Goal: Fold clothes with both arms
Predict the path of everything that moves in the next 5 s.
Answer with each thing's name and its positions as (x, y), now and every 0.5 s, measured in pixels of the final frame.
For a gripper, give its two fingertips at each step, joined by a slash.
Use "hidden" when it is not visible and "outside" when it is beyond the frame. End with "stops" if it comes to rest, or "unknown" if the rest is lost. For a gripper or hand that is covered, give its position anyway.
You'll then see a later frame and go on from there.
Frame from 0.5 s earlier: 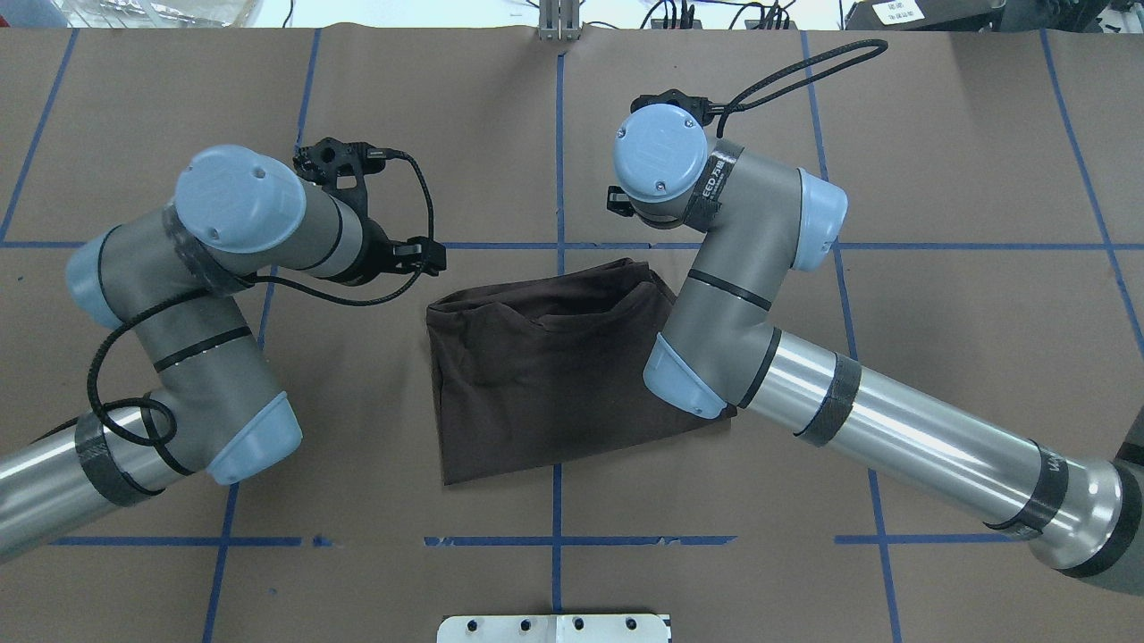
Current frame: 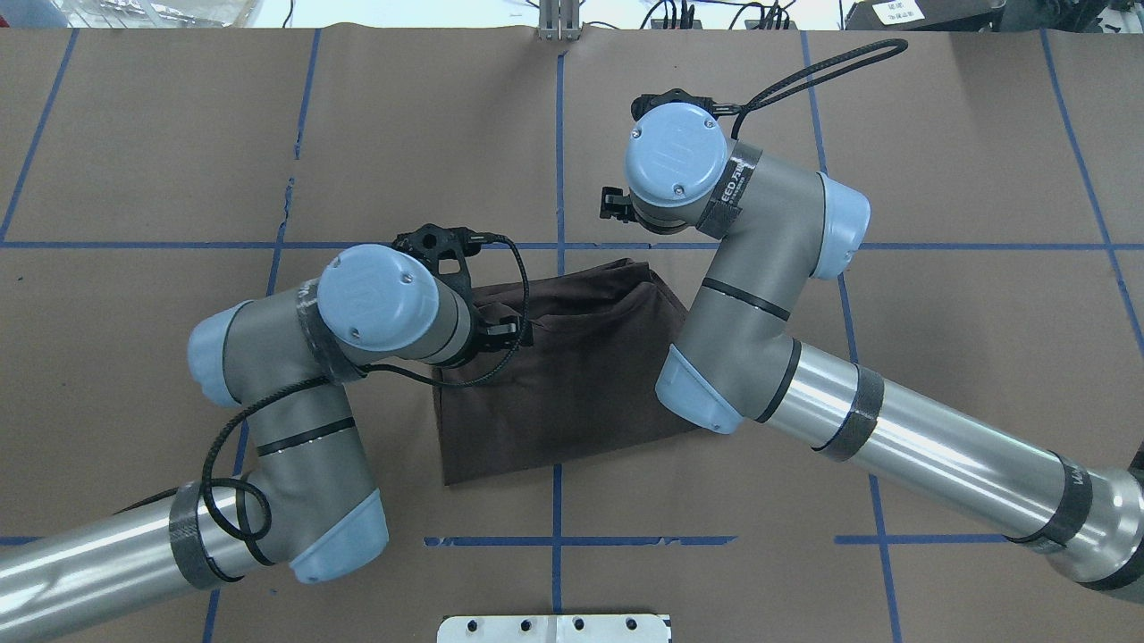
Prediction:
robot's left gripper: (445, 348)/(512, 342) (490, 366)/(556, 359) (497, 364)/(562, 358) (480, 337)/(545, 329) (444, 288)/(507, 281) (421, 246)/(486, 243) (376, 266)/(446, 265) (257, 281)/(331, 290) (35, 243)/(113, 273) outside outside
robot's right gripper: (633, 217)/(694, 221) (634, 222)/(702, 222) (638, 223)/(705, 223) (641, 225)/(709, 225) (644, 227)/(711, 227) (634, 232)/(702, 232) (649, 238)/(718, 239) (801, 236)/(874, 226) (1020, 240)/(1093, 217) outside outside

